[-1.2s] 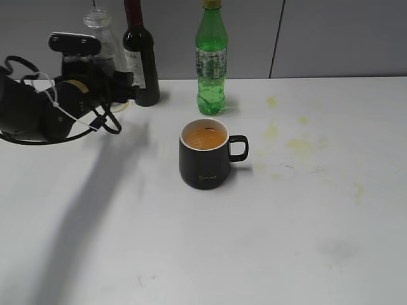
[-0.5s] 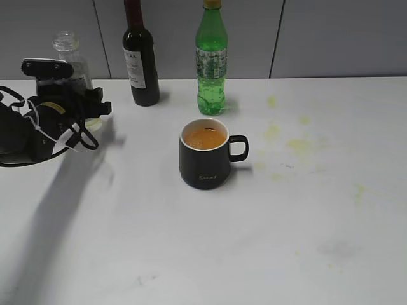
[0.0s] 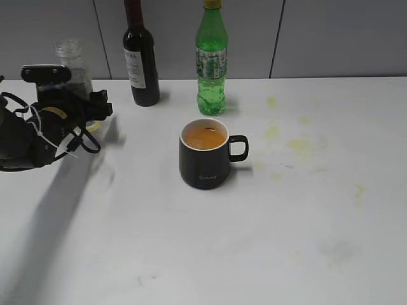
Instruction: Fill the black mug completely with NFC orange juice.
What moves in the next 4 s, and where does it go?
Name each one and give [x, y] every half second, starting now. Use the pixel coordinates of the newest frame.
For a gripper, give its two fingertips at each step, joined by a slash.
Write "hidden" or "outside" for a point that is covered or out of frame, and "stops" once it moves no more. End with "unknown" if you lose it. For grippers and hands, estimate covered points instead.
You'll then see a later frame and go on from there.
robot's left gripper: [75, 92]/[105, 95] [65, 108]/[97, 112] [55, 118]/[89, 124] outside outside outside outside outside outside

